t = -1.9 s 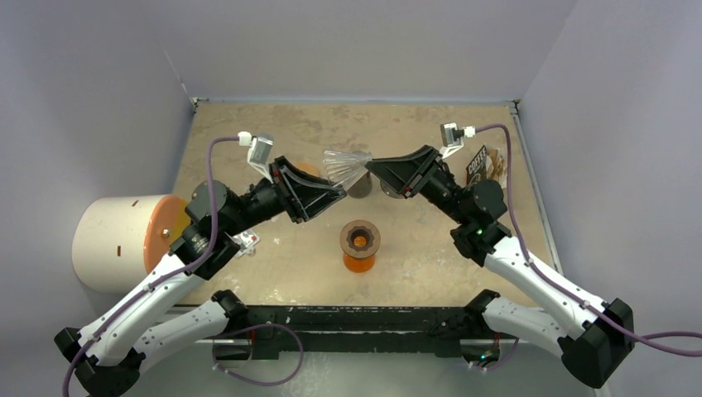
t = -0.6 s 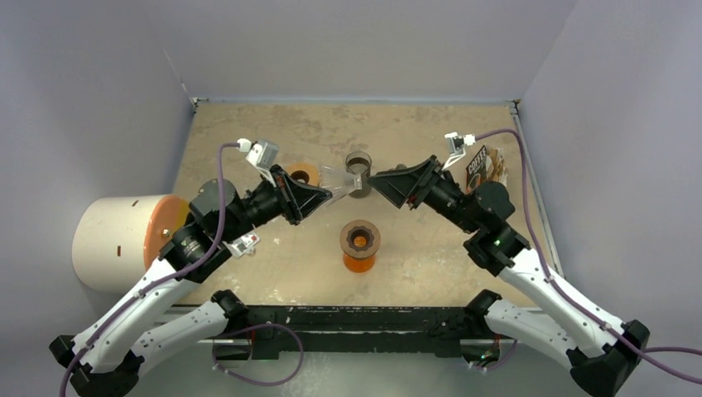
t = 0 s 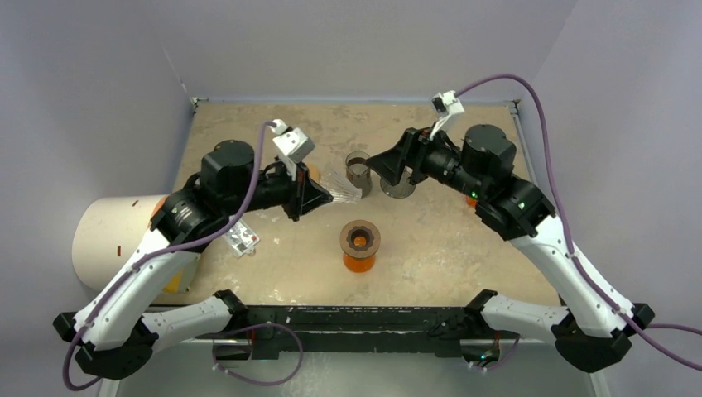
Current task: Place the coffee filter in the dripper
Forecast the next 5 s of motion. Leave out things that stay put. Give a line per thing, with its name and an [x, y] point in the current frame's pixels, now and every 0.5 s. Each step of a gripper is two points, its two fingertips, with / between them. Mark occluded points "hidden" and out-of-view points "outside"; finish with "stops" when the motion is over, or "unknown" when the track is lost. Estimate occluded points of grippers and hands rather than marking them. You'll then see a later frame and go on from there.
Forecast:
clear ribbed glass dripper: [339, 190] [347, 214] [358, 217] hidden hidden hidden hidden [367, 217] [370, 208] [366, 199] [357, 202]
robot's left gripper: [332, 196]/[333, 197] [341, 222]/[342, 223] [347, 230]/[347, 232] [346, 227]/[346, 229] [350, 233]/[350, 234] [350, 239]/[350, 240] [351, 239]/[351, 241] [352, 210]/[355, 235] [325, 174]/[341, 191] [331, 190]/[345, 194] [333, 198]/[343, 199]
robot's right gripper: [368, 159]/[389, 152] [361, 171]/[381, 165] [354, 189]/[368, 185] [352, 194]/[363, 191] [356, 196]/[361, 194] [359, 206]/[361, 205] [360, 208]/[360, 208] [373, 205]/[373, 205] [387, 195]/[387, 195] [381, 190]/[381, 190] [373, 194]/[373, 194]

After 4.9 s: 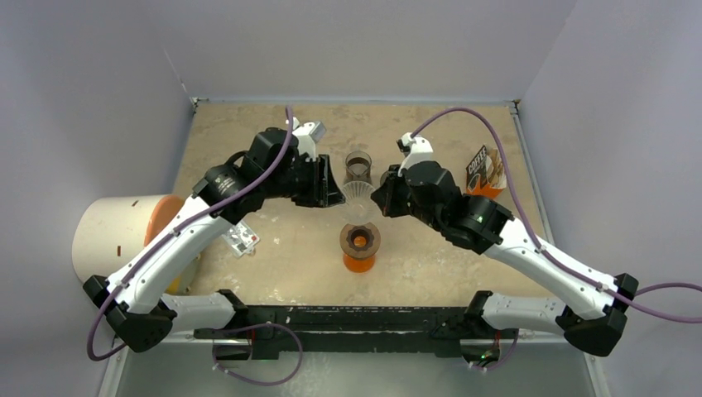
clear ribbed glass dripper: [358, 202] [355, 204] [357, 214] [358, 224] [360, 233] stops
robot's left gripper: [333, 197]/[344, 198] [333, 203]/[339, 203] [338, 208]/[339, 208] [343, 216]/[344, 216] [343, 222]/[344, 222] [345, 225]/[346, 225] [345, 228]/[346, 228] [347, 230]/[348, 230] stops
robot's right gripper: [373, 194]/[373, 194] [371, 197]/[371, 197] [370, 202]/[370, 202] [375, 210]/[375, 210] [375, 219]/[375, 219] [376, 224]/[376, 224] [376, 227]/[376, 227] [376, 229]/[376, 229] [375, 230]/[375, 230] stops

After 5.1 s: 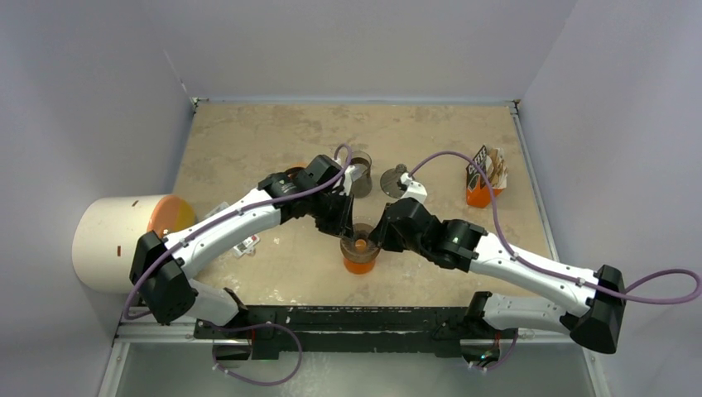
robot's left gripper: [350, 237]/[353, 238] [346, 240]/[351, 241] [343, 237]/[350, 239] [345, 230]/[354, 233] [332, 213]/[352, 220] [312, 190]/[340, 200] [294, 187]/[322, 198] [288, 188]/[316, 198] stops
robot's right gripper: [371, 236]/[375, 237] [370, 238]/[377, 239] [369, 237]/[379, 237] [366, 225]/[380, 225] [386, 205]/[407, 204] [429, 179]/[454, 180] [457, 166]/[480, 168] [474, 161]/[491, 165] [481, 160]/[493, 164] stops

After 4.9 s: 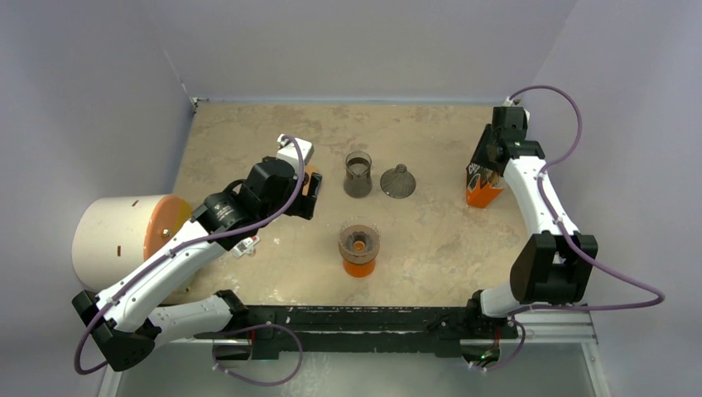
robot's right gripper: [479, 160]/[491, 164] [480, 160]/[491, 164] [481, 161]/[492, 165] [481, 161]/[491, 164] [482, 161]/[491, 164] [485, 163]/[487, 163] [486, 164]/[486, 164] [486, 164]/[486, 164] [490, 154]/[490, 154] [493, 151]/[493, 151] [495, 147]/[495, 147]

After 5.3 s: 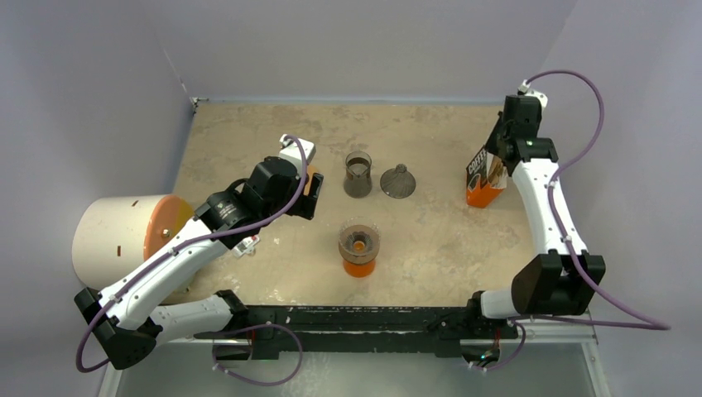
white paper coffee filter: [489, 163] [491, 158] [487, 139] [457, 131] [423, 128] [385, 131] [376, 134] [355, 149] [354, 156] [352, 167] [348, 182]
robot's left gripper: [287, 187]/[315, 198] [287, 187]/[315, 198] [287, 187]/[315, 198] [289, 188]/[317, 199] [303, 190]/[331, 198] [334, 189]/[356, 193] [350, 175]/[358, 184] [360, 172]/[358, 182] [360, 179]/[358, 183] [357, 187]/[357, 187] [344, 203]/[345, 204]
robot's right gripper: [498, 145]/[498, 145] [502, 138]/[502, 138] [493, 131]/[493, 131] [470, 123]/[470, 123] [433, 131]/[433, 131] [409, 135]/[409, 135] [400, 143]/[400, 143] [383, 158]/[383, 158] [387, 168]/[387, 168] [386, 174]/[385, 170] [396, 180]/[404, 165]

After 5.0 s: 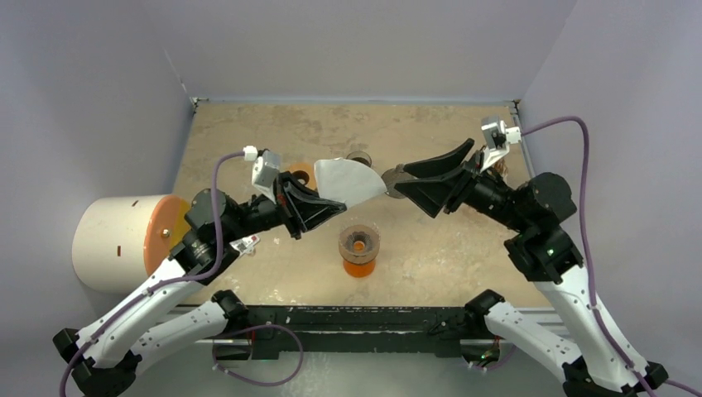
white paper coffee filter: [348, 182] [343, 190] [335, 189] [325, 182] [317, 177] [315, 176] [315, 176] [315, 178] [315, 179] [317, 182] [319, 186]
robot's left gripper: [345, 203]/[345, 204] [334, 203]/[335, 204] [322, 192]/[323, 194] [309, 180]/[310, 181] [301, 174]/[302, 175] [301, 174]/[302, 175] [300, 175]/[301, 176] [300, 176]/[301, 177] [300, 176]/[300, 177] [303, 179]/[304, 180] [306, 184]/[307, 186]
robot's right gripper: [395, 180]/[403, 165] [389, 178]/[400, 166] [371, 175]/[381, 171] [343, 178]/[351, 181] [343, 180]/[349, 187] [339, 174]/[344, 181] [335, 172]/[340, 179] [339, 172]/[343, 178] [333, 176]/[338, 182] [323, 177]/[327, 181] [326, 180]/[326, 180]

